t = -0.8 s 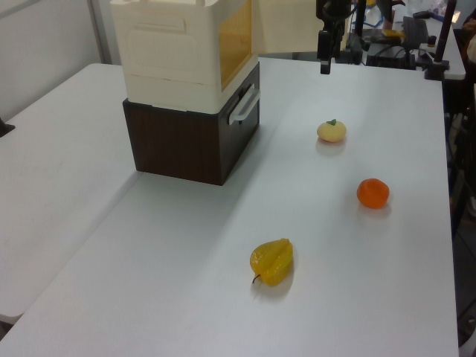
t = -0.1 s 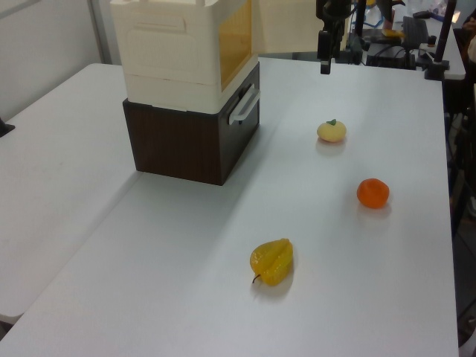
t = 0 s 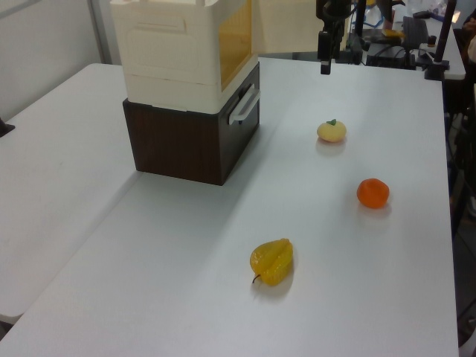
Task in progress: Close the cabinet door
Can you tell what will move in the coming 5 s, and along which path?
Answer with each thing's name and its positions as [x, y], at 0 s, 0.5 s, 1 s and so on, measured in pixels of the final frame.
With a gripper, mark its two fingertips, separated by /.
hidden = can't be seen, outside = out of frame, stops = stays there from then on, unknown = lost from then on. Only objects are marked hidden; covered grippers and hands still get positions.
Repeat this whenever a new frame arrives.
cream cabinet door: [301, 21] [301, 21] [301, 21] [301, 21] [301, 21] [301, 21] [302, 22] [270, 32] [243, 40] [239, 40] [239, 40]
gripper: [335, 59]/[326, 74] [331, 70]/[330, 72] [330, 58]/[330, 58] [323, 5]/[322, 5] outside outside outside [292, 14]/[292, 14] [261, 23]/[261, 23] [273, 46]/[273, 46] [315, 68]/[314, 69]

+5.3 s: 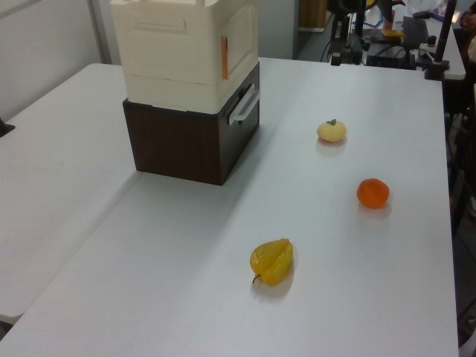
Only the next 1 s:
gripper: [336, 65]/[336, 65] [341, 64]/[339, 69] [345, 54]/[339, 69]

